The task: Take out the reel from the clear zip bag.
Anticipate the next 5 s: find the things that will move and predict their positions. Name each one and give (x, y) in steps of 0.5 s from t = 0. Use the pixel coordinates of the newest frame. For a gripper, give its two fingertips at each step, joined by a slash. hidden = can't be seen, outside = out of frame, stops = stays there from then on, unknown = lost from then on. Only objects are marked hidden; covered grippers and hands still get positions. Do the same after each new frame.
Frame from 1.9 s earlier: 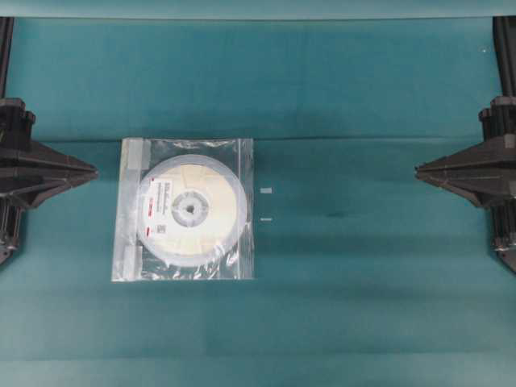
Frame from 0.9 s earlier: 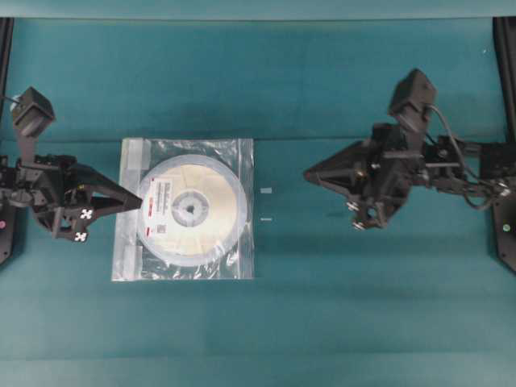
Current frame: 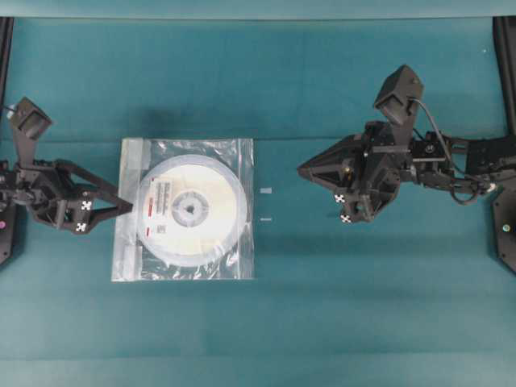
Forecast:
left gripper: (132, 205)/(131, 208) (118, 206)/(119, 210) (124, 205)/(124, 207) (130, 203)/(130, 205) stops
right gripper: (298, 168)/(298, 172) (305, 164)/(296, 178) (304, 170)/(295, 183) (304, 176)/(294, 189) (296, 182)/(285, 195) (270, 190)/(261, 199) (244, 196)/(237, 201) (234, 202)/(229, 207) (226, 203)/(220, 208) (221, 203)/(215, 208) (221, 202)/(215, 207)

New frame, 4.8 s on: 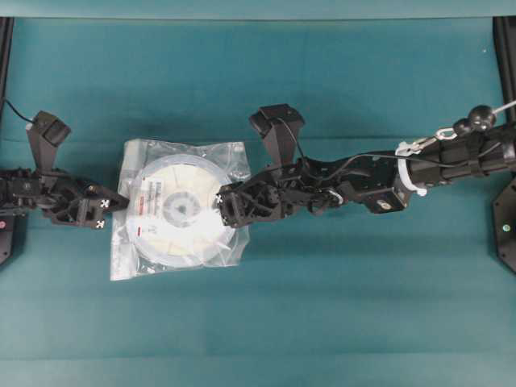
white component reel: (182, 210) (185, 213) (188, 217) (191, 216) (209, 216) (235, 217) (261, 216) (276, 214) (291, 214) (306, 214) (318, 214)
right gripper: (219, 202)/(213, 207) (223, 202)/(217, 207) (226, 202)/(222, 207) (230, 201)/(226, 206) (249, 201)/(245, 206) (277, 203)/(273, 207) (305, 203)/(301, 207) (321, 200)/(317, 206) (337, 202)/(333, 208) (353, 203)/(349, 209) (364, 204)/(361, 209)

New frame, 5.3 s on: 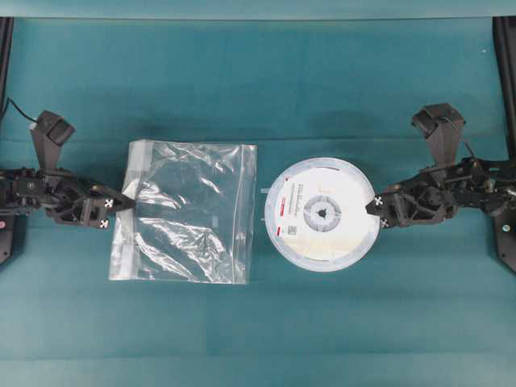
left gripper: (135, 202)/(135, 205) (135, 202)/(135, 205) (139, 202)/(139, 205) (139, 202)/(139, 205) (139, 205)/(140, 208) (128, 196)/(130, 206) (107, 177)/(113, 201) (98, 167)/(99, 202) (92, 159)/(92, 199) stops
right gripper: (368, 204)/(364, 208) (367, 203)/(364, 207) (360, 206)/(357, 210) (360, 206)/(358, 210) (360, 207)/(359, 212) (364, 198)/(359, 208) (371, 183)/(359, 202) (373, 166)/(364, 199) (376, 162)/(372, 203) (377, 161)/(375, 203) (377, 164)/(375, 206)

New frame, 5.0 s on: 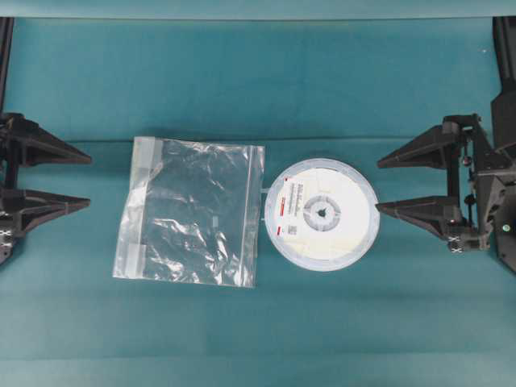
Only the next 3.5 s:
right gripper: (377, 164)/(375, 206) (377, 165)/(375, 207) (377, 166)/(375, 207) (377, 166)/(374, 207) (377, 166)/(375, 207) (382, 163)/(379, 204) (388, 160)/(384, 201) (393, 157)/(389, 198)

